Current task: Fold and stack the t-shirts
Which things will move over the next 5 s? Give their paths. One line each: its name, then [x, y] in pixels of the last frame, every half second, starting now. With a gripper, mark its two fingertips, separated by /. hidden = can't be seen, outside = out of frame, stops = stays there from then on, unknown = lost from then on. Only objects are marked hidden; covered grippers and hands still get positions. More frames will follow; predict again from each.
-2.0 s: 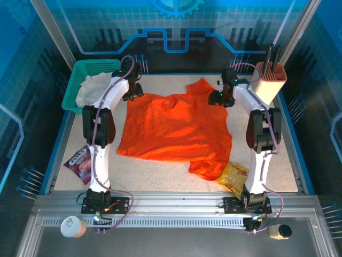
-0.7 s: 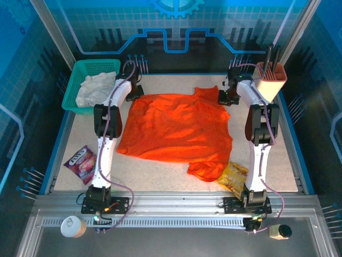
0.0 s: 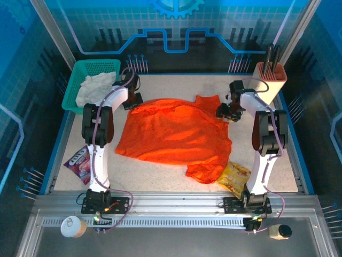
orange t-shirt: [178, 135] [178, 135] [177, 133] [177, 130] [179, 104] [183, 110] [183, 127] [182, 126] [180, 122] [180, 122] [180, 125]
robot's left gripper: [128, 103]/[128, 103] [129, 102]/[129, 102] [130, 102]/[130, 102] [129, 93]/[129, 93] [105, 63]/[105, 63] [52, 86]/[52, 86] [57, 90]/[57, 89] [115, 83]/[115, 83] [126, 79]/[126, 79] [124, 88]/[124, 88] [123, 94]/[124, 94]
robot's right gripper: [218, 118]/[228, 120] [216, 94]/[224, 94] [215, 99]/[220, 99] [217, 98]/[217, 98] [246, 59]/[247, 59] [293, 88]/[294, 88] [287, 78]/[287, 78] [232, 65]/[232, 65] [220, 85]/[221, 85] [225, 77]/[226, 77] [224, 98]/[224, 98]

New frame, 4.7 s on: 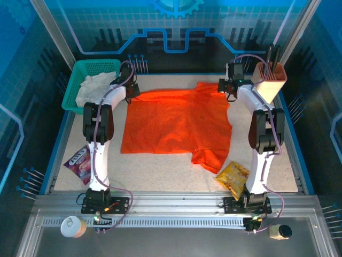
orange t-shirt: [180, 123] [180, 126] [180, 128] [180, 128] [180, 128] [179, 129] stops
robot's left gripper: [124, 91]/[124, 91] [123, 95]/[123, 95] [120, 98]/[126, 97] [111, 89]/[124, 85] [117, 90]/[127, 88] [108, 96]/[119, 93] [103, 120]/[114, 116] [102, 147]/[110, 142] [108, 152]/[114, 148] [111, 153]/[116, 149] [112, 152]/[112, 152]
robot's right gripper: [224, 85]/[224, 85] [224, 97]/[225, 97] [224, 110]/[225, 110] [220, 116]/[227, 118] [215, 99]/[220, 100] [199, 116]/[200, 116] [199, 118]/[201, 118] [209, 105]/[215, 106] [219, 110]/[227, 111] [218, 112]/[226, 113] [210, 121]/[220, 114]

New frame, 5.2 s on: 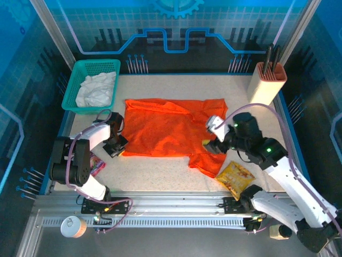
orange t-shirt: [177, 131] [177, 130] [177, 130] [177, 130] [176, 128] [175, 125] [174, 120] stops
robot's left gripper: [112, 151]/[112, 151] [110, 135]/[111, 135] [111, 133]/[111, 133] [111, 133]/[111, 133] [109, 137]/[109, 137] [108, 131]/[108, 131] [111, 121]/[111, 121] [112, 119]/[113, 119] [109, 120]/[118, 115] [117, 106]/[124, 102] [131, 120]/[131, 120]
robot's right gripper: [204, 142]/[211, 130] [210, 181]/[208, 166] [205, 182]/[203, 172] [203, 179]/[203, 176] [203, 166]/[203, 165] [213, 139]/[213, 138] [217, 127]/[217, 127] [215, 120]/[215, 119] [211, 114]/[213, 109] [221, 108]/[225, 107] [217, 134]/[217, 134]

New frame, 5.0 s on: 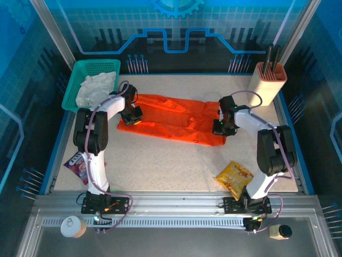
robot's left gripper: [131, 120]/[131, 120] [131, 123]/[132, 123] [145, 142]/[145, 141] [143, 115]/[147, 114] [108, 122]/[109, 121] [108, 128]/[110, 128] [119, 133]/[121, 133] [121, 145]/[123, 145] [132, 154]/[134, 154] [142, 165]/[144, 164] [153, 140]/[157, 139]
robot's right gripper: [217, 134]/[217, 134] [218, 126]/[218, 126] [212, 104]/[213, 104] [215, 104]/[215, 104] [196, 128]/[197, 128] [190, 130]/[190, 130] [190, 130]/[191, 130] [191, 128]/[191, 128] [197, 119]/[197, 119] [189, 106]/[190, 106] [189, 108]/[190, 108]

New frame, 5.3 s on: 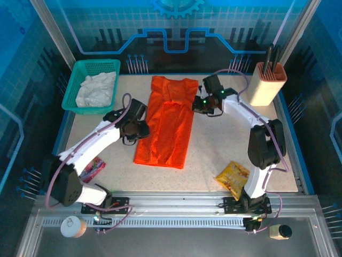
orange t-shirt: [168, 122] [168, 123] [171, 125] [172, 126] [172, 126] [172, 126] [172, 126] [172, 126] [172, 127] [175, 127] [176, 128]
robot's left gripper: [135, 131]/[138, 130] [143, 148]/[144, 148] [158, 153]/[159, 153] [140, 119]/[148, 119] [133, 109]/[152, 124] [150, 140]/[153, 162] [146, 154]/[144, 171] [147, 152]/[144, 170] [148, 155]/[147, 162] [148, 158]/[148, 158] [147, 153]/[147, 153]
robot's right gripper: [193, 110]/[194, 110] [185, 127]/[186, 127] [192, 126]/[192, 126] [194, 108]/[198, 107] [205, 144]/[214, 127] [201, 182]/[201, 165] [195, 178]/[195, 163] [191, 174]/[191, 160] [193, 172]/[192, 162] [193, 167]/[193, 166] [196, 162]/[196, 161]

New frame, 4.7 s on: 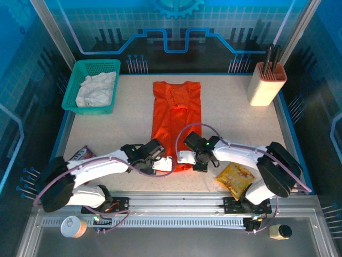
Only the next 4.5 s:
orange t-shirt: [176, 127] [176, 128] [176, 130] [175, 131] [175, 133] [174, 131] [175, 127] [175, 122] [175, 118] [175, 115]
robot's left gripper: [149, 155]/[149, 156] [147, 153]/[147, 153] [150, 159]/[149, 166] [153, 164]/[149, 178] [156, 168]/[152, 178] [155, 171]/[155, 171] [154, 156]/[154, 156] [151, 129]/[151, 130] [152, 119]/[152, 119] [152, 119]/[152, 120]
robot's right gripper: [195, 166]/[196, 165] [196, 160]/[196, 160] [196, 165]/[196, 164] [197, 170]/[197, 170] [196, 171]/[196, 170] [197, 171]/[197, 171] [197, 164]/[197, 164] [196, 134]/[196, 134] [196, 123]/[196, 123] [194, 119]/[195, 119]

